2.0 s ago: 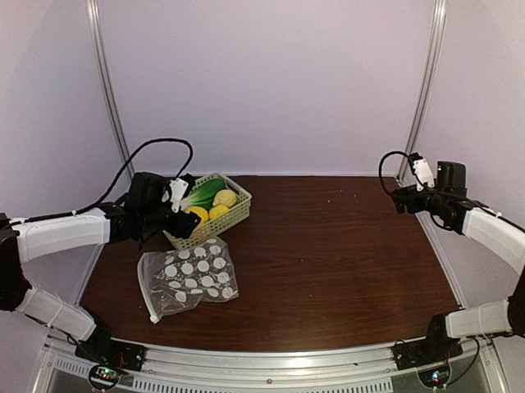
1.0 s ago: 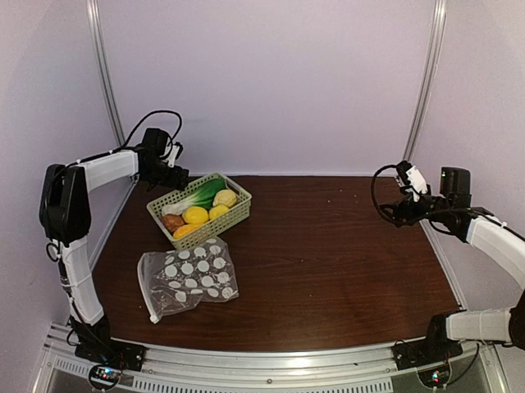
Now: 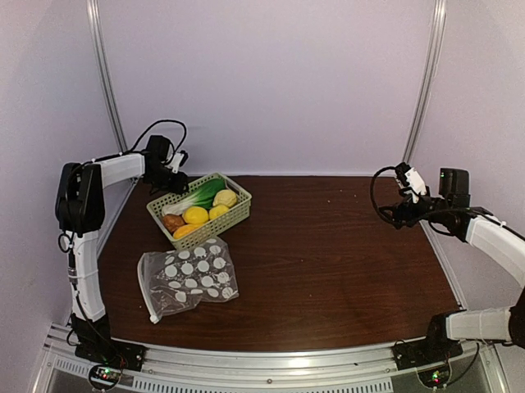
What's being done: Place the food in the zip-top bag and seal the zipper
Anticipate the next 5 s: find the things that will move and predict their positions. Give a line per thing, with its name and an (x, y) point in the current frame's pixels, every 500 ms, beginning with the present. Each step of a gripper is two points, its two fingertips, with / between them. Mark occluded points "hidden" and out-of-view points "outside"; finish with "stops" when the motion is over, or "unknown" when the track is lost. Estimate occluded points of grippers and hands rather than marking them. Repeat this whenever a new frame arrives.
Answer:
pale green plastic basket: (199, 211) (216, 217) (235, 225) (236, 225) (258, 223) (311, 243) (344, 255) stops
polka-dot zip-top bag: (187, 278) (189, 287) (190, 292) (190, 292) (192, 296) (192, 296) (192, 296) (192, 296) (192, 296) (192, 296) (198, 295)
yellow lemon: (195, 215) (210, 223) (226, 231) (227, 231) (255, 222) (313, 243) (345, 255) stops
bok choy: (196, 198) (213, 203) (237, 211) (238, 211) (249, 210) (295, 231) (320, 247) stops
pale yellow cabbage: (226, 199) (243, 208) (265, 222) (266, 222) (282, 208) (325, 220) (344, 229) stops
yellow-green round fruit: (219, 214) (234, 222) (251, 236) (252, 236) (279, 225) (335, 238) (360, 246) stops
brown potato: (173, 223) (186, 228) (201, 230) (202, 230) (239, 238) (305, 263) (343, 278) stops
orange-yellow mango: (188, 232) (199, 239) (211, 245) (212, 245) (258, 244) (328, 265) (365, 273) stops
dark green cucumber: hidden (220, 219) (231, 224) (232, 224) (250, 225) (305, 247) (336, 264) stops
robot's left gripper: (180, 188)/(189, 190) (193, 191)/(199, 192) (225, 195)/(232, 198) (227, 197)/(230, 200) (237, 200)/(237, 200) (283, 226)/(284, 225) (306, 242)/(310, 240) (262, 206)/(282, 206) (192, 264)/(218, 271) (124, 270)/(153, 255) (149, 286)/(169, 277)

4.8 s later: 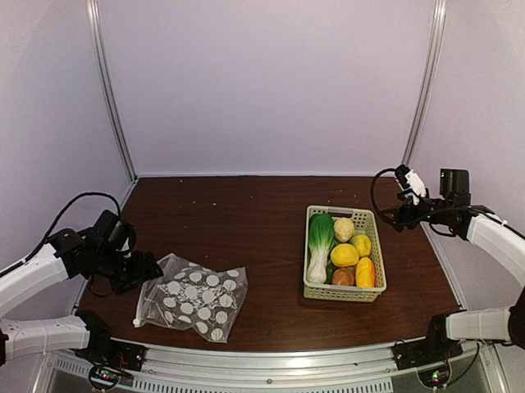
polka-dot zip-top bag: (192, 296) (209, 292) (219, 275) (218, 258) (226, 262) (230, 263) (230, 261) (229, 255) (234, 242) (250, 219) (267, 197)
robot's left gripper: (138, 284)/(163, 273) (168, 278)/(173, 276) (186, 224)/(186, 224) (211, 214)/(211, 214) (257, 228)/(272, 237) (257, 271)/(268, 289) (241, 268)/(245, 281) (241, 262)/(241, 262) (229, 217)/(229, 217) (244, 191)/(244, 191) (250, 185)/(250, 185)
robot's right gripper: (379, 212)/(398, 196) (379, 214)/(397, 198) (378, 217)/(396, 203) (375, 211)/(393, 198) (371, 214)/(388, 203) (369, 214)/(385, 202) (369, 214)/(385, 202) (369, 213)/(385, 202) (350, 195)/(365, 181) (301, 171)/(316, 162) (279, 165)/(297, 161)

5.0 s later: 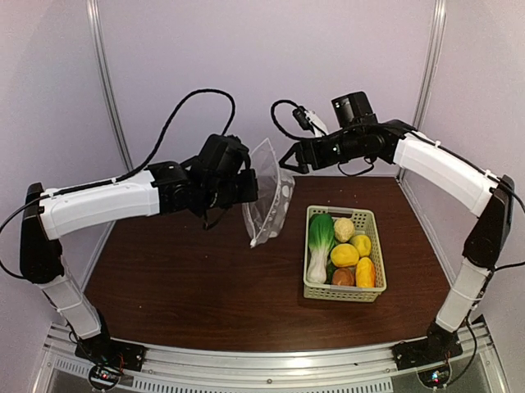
polka-dot zip-top bag: (268, 195) (257, 194) (235, 203) (236, 216) (227, 221) (212, 223) (225, 233) (231, 235) (231, 231) (244, 222) (259, 205)
yellow lemon: (345, 255) (345, 255) (345, 255) (345, 255) (345, 255) (345, 255) (345, 255) (344, 254) (337, 233) (292, 177) (266, 189)
robot's left gripper: (250, 185)/(250, 185) (241, 189)/(241, 189) (229, 188)/(229, 188) (233, 207)/(233, 207) (227, 190)/(227, 190) (204, 196)/(204, 196) (236, 225)/(236, 225) (239, 224)/(239, 224) (238, 218)/(238, 218) (248, 208)/(248, 208) (250, 184)/(250, 184)
robot's right gripper: (280, 164)/(298, 159) (268, 168)/(287, 162) (261, 184)/(272, 180) (276, 188)/(288, 175) (354, 233)/(360, 218) (354, 255)/(357, 234) (346, 264)/(348, 239) (342, 262)/(345, 241) (337, 239)/(341, 223) (289, 176)/(293, 166) (266, 186)/(272, 180)

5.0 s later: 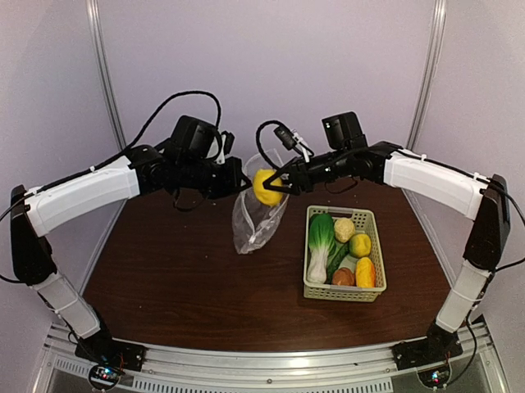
polka-dot zip-top bag: (259, 205) (252, 216) (240, 220) (229, 220) (233, 221) (235, 221) (231, 221) (230, 221) (231, 222) (237, 222) (255, 213)
yellow lemon: (267, 188) (247, 221) (217, 245) (212, 245) (214, 244) (216, 244) (214, 245) (214, 245) (214, 245) (218, 246) (250, 244)
bok choy: (320, 247) (320, 247) (320, 247) (320, 247) (320, 247) (320, 247) (319, 247) (318, 247) (327, 224) (323, 162) (289, 140)
robot's left gripper: (250, 185)/(250, 185) (247, 195)/(247, 195) (240, 200)/(240, 200) (227, 201)/(227, 201) (234, 202)/(234, 202) (235, 202)/(235, 202) (231, 204)/(231, 204) (230, 205)/(230, 205) (231, 205)/(231, 205) (237, 207)/(237, 207) (246, 193)/(246, 193)
robot's right gripper: (265, 185)/(271, 180) (259, 196)/(269, 189) (258, 184)/(272, 174) (332, 181)/(345, 172) (337, 218)/(351, 215) (323, 231)/(342, 234) (312, 233)/(331, 239) (315, 237)/(328, 242) (326, 216)/(331, 219) (327, 153)/(331, 154) (287, 113)/(290, 113)

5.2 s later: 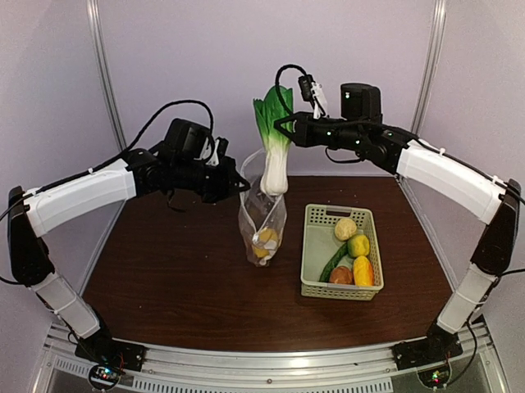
polka-dot zip-top bag: (262, 209) (257, 216) (255, 221) (250, 226) (244, 222) (232, 223) (228, 226) (234, 233) (235, 233) (241, 234) (245, 235)
yellow lemon: (265, 242) (247, 249) (245, 254) (240, 259) (232, 252) (215, 241) (213, 241) (219, 239) (218, 237) (222, 244) (225, 254)
bok choy: (275, 139) (265, 145) (260, 164) (254, 186) (252, 201) (250, 227) (245, 240) (247, 249) (244, 250) (250, 241) (253, 241)
robot's left gripper: (249, 187)/(249, 187) (250, 188)/(250, 188) (247, 189)/(247, 189) (241, 200)/(241, 200) (232, 189)/(232, 189) (224, 195)/(224, 195) (231, 194)/(231, 194) (245, 202)/(245, 202) (247, 206)/(247, 206) (243, 202)/(243, 202) (241, 202)/(241, 202)
robot's right gripper: (276, 125)/(279, 125) (264, 135)/(267, 134) (261, 145)/(265, 144) (247, 183)/(251, 182) (241, 186)/(254, 181) (263, 167)/(282, 154) (265, 224)/(273, 201) (281, 249)/(286, 233) (267, 247)/(269, 241) (261, 209)/(261, 209) (258, 192)/(268, 181)

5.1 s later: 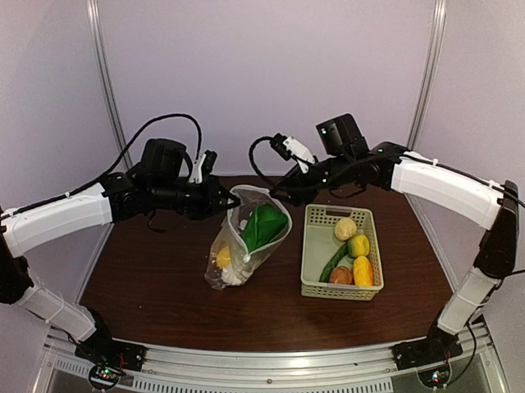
polka-dot zip-top bag: (246, 236) (244, 234) (241, 236) (242, 239) (241, 236) (241, 232) (240, 230) (236, 235) (233, 237) (231, 240) (231, 242)
yellow lemon: (226, 256) (221, 254) (219, 255) (218, 256) (218, 249) (218, 242) (218, 235) stops
bok choy: (254, 242) (251, 240) (250, 242) (249, 245) (245, 245) (241, 244) (236, 244) (232, 249) (229, 250) stops
robot's left gripper: (239, 202)/(239, 202) (238, 198)/(238, 198) (238, 200)/(238, 200) (241, 202)/(241, 202) (243, 207)/(243, 207) (237, 171)/(237, 171) (239, 197)/(239, 197) (245, 206)/(245, 206) (237, 210)/(237, 210) (240, 213)/(240, 213) (242, 215)/(242, 215)
robot's right gripper: (270, 195)/(281, 183) (288, 237)/(299, 228) (287, 229)/(296, 228) (284, 225)/(286, 225) (282, 193)/(282, 193) (278, 164)/(281, 164) (322, 175)/(332, 174) (353, 218)/(367, 207) (353, 233)/(367, 220) (341, 240)/(357, 229) (335, 234)/(351, 226)

